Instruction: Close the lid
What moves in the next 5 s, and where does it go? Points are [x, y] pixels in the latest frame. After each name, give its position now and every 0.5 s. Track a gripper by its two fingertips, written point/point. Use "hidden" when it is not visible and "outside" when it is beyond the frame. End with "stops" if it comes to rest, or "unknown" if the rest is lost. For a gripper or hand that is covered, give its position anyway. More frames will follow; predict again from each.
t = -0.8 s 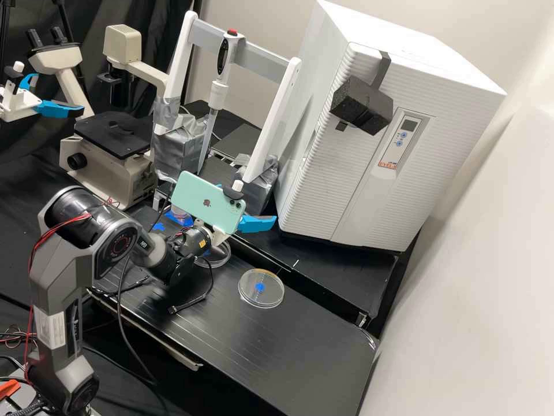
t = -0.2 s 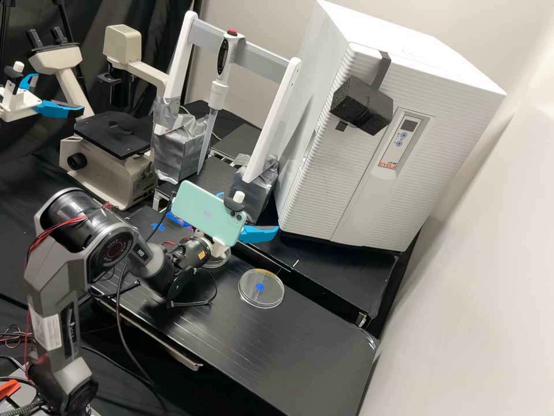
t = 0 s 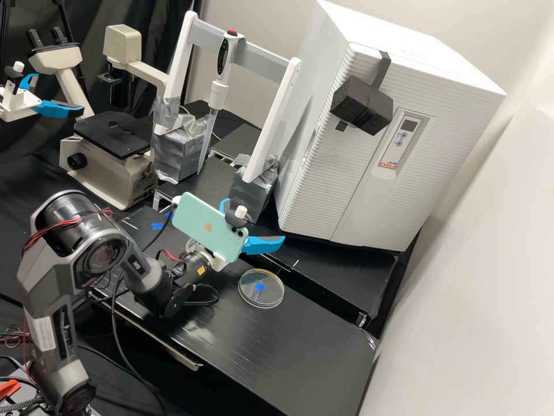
clear petri dish lid: [261, 289] [261, 289] [261, 289] [261, 289] [261, 289] [261, 288] [259, 287] [239, 262] [214, 242] [204, 242] [209, 246]
robot's right gripper: [287, 246]/[236, 208] [300, 299]/[252, 250] [294, 317]/[247, 266] [286, 309]/[254, 275] [285, 306]/[254, 272] [286, 306]/[254, 272] [286, 307]/[255, 273] [270, 282]/[237, 249] [241, 246]/[200, 225] [232, 251]/[191, 233] [240, 257]/[200, 237]

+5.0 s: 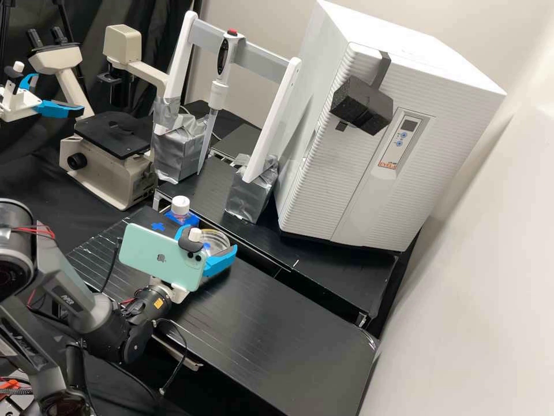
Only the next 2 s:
robot's right gripper: [240, 257]/[200, 237] [243, 262]/[205, 239] [251, 273]/[194, 238] [252, 259]/[192, 224] [261, 234]/[200, 187]

